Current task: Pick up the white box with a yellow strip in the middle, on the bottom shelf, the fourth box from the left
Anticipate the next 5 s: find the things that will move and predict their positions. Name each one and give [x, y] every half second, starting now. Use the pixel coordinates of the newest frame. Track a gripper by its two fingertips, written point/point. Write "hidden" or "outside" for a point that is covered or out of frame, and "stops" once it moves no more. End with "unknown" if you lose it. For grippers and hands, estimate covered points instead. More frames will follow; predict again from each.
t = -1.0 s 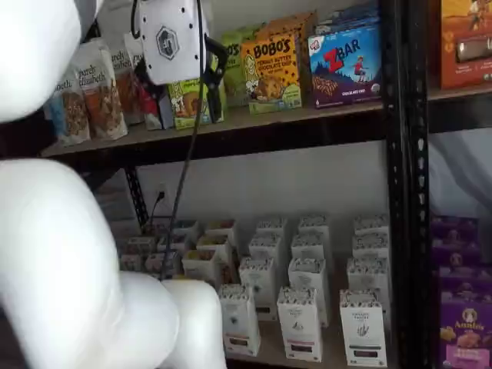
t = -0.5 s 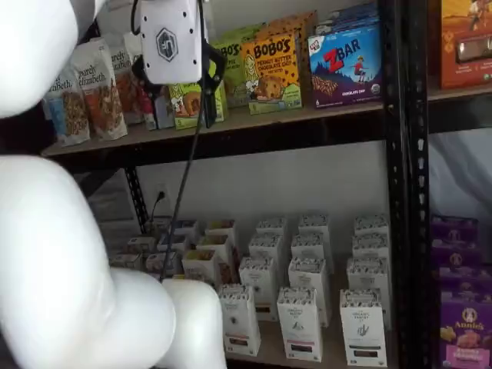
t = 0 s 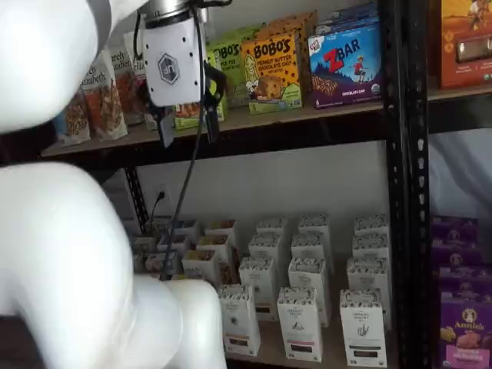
gripper: [169, 139]/[212, 135] [174, 164]/[214, 158] [174, 188]/[211, 184] [173, 211]/[207, 208] [177, 233]/[209, 231] [186, 247]/[216, 243] [190, 256]/[218, 254] [191, 264]/[219, 262] [195, 274]/[222, 274] [201, 285]/[227, 285] [201, 284]/[227, 286]

